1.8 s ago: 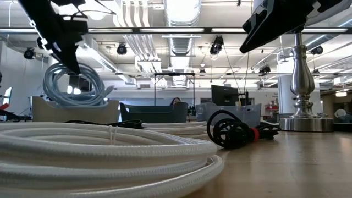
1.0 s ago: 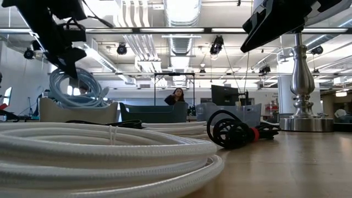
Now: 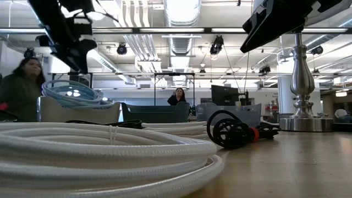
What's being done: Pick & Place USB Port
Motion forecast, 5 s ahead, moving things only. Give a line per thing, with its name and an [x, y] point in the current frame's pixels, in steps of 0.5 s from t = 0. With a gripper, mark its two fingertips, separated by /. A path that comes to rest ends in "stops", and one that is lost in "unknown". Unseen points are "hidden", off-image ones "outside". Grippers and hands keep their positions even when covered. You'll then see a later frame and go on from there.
small black cable bundle: [105, 125] [105, 125] [105, 125] [104, 125] [103, 126] [106, 119] [138, 84] [156, 84] [159, 113] hidden hidden
robot's left gripper: [79, 69]/[88, 71] [111, 63]/[116, 61] [120, 93]/[118, 88] [123, 119]/[119, 120] [127, 121]/[123, 121] [120, 135]/[119, 136] [158, 75]/[158, 75] [170, 88]/[171, 88] [171, 112]/[171, 113] [170, 96]/[172, 99] [167, 55]/[168, 53]
robot's right gripper: [247, 47]/[243, 50] [238, 38]/[236, 41] [223, 20]/[221, 25] [215, 36]/[212, 40] [212, 54]/[209, 58] [218, 59]/[214, 65] [218, 60]/[215, 65] [219, 62]/[216, 67] [230, 70]/[225, 76] [246, 91]/[240, 96] [260, 139]/[248, 135]

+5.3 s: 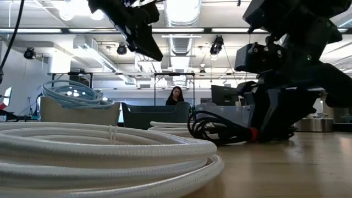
black cable with red strap: [240, 130] [230, 110] [181, 84] [165, 73] [173, 84] [176, 84] [172, 75] [162, 75] [152, 93] [152, 106] hidden
robot's left gripper: [162, 59]/[163, 57] [171, 60]/[170, 51] [174, 48]/[170, 39] [169, 76]/[165, 69] [164, 94]/[161, 90] [165, 92]/[164, 91] [165, 84]/[165, 83] [155, 78]/[155, 77] [147, 93]/[147, 93] [152, 109]/[152, 109] [155, 101]/[157, 103]
robot's right gripper: [263, 146]/[253, 143] [245, 120]/[244, 120] [190, 91]/[190, 92] [176, 77]/[176, 77] [182, 82]/[182, 82] [190, 87]/[191, 88] [215, 77]/[214, 78] [254, 76]/[251, 76] [297, 47]/[294, 53] outside/[351, 51] outside

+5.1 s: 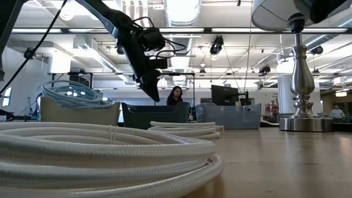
black power cord: hidden hidden hidden hidden hidden [300, 110] [274, 82] [238, 68] [202, 70] [188, 76] [180, 84]
robot's left gripper: [156, 100]/[158, 101] [169, 88]/[172, 86] [171, 86]/[174, 84] [172, 86]/[174, 84] [178, 81]/[178, 77] [201, 42]/[194, 30] [193, 51]/[187, 40] [185, 15]/[180, 3] [184, 36]/[183, 29] [177, 53]/[177, 48] [178, 50]/[177, 49]
robot's right gripper: outside outside outside outside outside [305, 96]/[305, 96] [253, 83]/[253, 83] [202, 46]/[202, 46] [191, 51]/[191, 51] [188, 46]/[189, 46] [188, 47]/[188, 48]

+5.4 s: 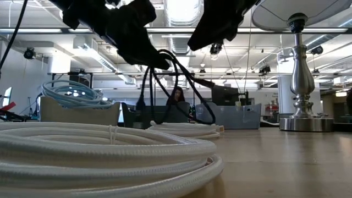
black power cord: [174, 90] [155, 73] [163, 76] [167, 91] [159, 102] [157, 105] [156, 107] stops
coiled white cable: [185, 131] [185, 131] [185, 131] [185, 131] [185, 131] [185, 131] [185, 131] [185, 131] [183, 131] [182, 118] [181, 98]
robot's left gripper: [169, 67]/[168, 65] [152, 35]/[153, 35] [156, 68]/[156, 68] [159, 89]/[160, 90] [146, 93]/[148, 95] [143, 81]/[146, 84] [143, 58]/[147, 57] [146, 51]/[148, 48] [146, 62]/[149, 60] [148, 60]/[149, 55] [156, 56]/[156, 46]
robot's right gripper: [189, 45]/[191, 48] [213, 35]/[214, 39] [219, 48]/[220, 51] [224, 58]/[224, 59] [220, 55]/[222, 58] [204, 61]/[207, 65] [204, 76]/[208, 80] [192, 107]/[198, 108] [190, 133]/[196, 131] [192, 119]/[193, 118] [192, 63]/[193, 62]

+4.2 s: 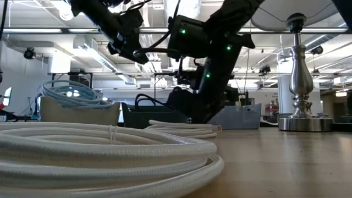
coiled white cable: [182, 130] [181, 110] [181, 90] [180, 70] [174, 80] [189, 59] [229, 57] [230, 69] [228, 83] [230, 89] [225, 95]
robot's left gripper: [145, 63]/[148, 61] [147, 64]/[146, 58] [157, 53]/[157, 43] [162, 63]/[162, 53] [162, 58]/[162, 56] [173, 43]/[174, 41] [210, 42]/[211, 40] [222, 55]/[223, 53] [210, 67]/[211, 65] [219, 86]/[220, 85] [216, 74]/[217, 72]
robot's right gripper: [196, 132]/[197, 131] [191, 94]/[192, 93] [192, 59]/[193, 58] [191, 58]/[192, 58] [188, 62]/[193, 59] [212, 15]/[218, 17] [267, 8]/[271, 11] [283, 39]/[288, 39] [286, 31]/[290, 32] stops

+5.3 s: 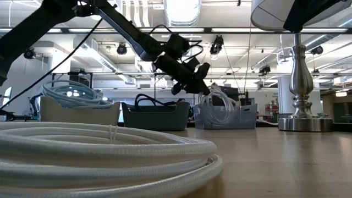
coiled white cable: [217, 106] [218, 105] [216, 107] [215, 111] [218, 114] stops
white braided cable coil: [105, 162] [105, 162] [105, 162] [105, 162] [105, 162] [105, 162] [105, 162] [105, 162] [105, 162] [105, 161] [107, 124]
robot's left gripper: [208, 92]/[210, 91] [209, 91]/[211, 90] [207, 94]/[210, 93] [195, 86]/[201, 85] [187, 68]/[189, 65] [164, 50]/[156, 40] [137, 78]/[126, 70] [140, 81]/[130, 74] [141, 80]/[126, 65] [130, 129]/[110, 120] [131, 128]/[130, 128]
robot's right gripper: [285, 29]/[288, 30] [285, 29]/[288, 30] [285, 29]/[288, 30] [285, 29]/[287, 30] [285, 29]/[287, 30] [276, 34]/[278, 36] [263, 56]/[263, 58] [250, 75]/[250, 78] [255, 86]/[255, 89] [254, 85]/[253, 88] [233, 72]/[233, 75]

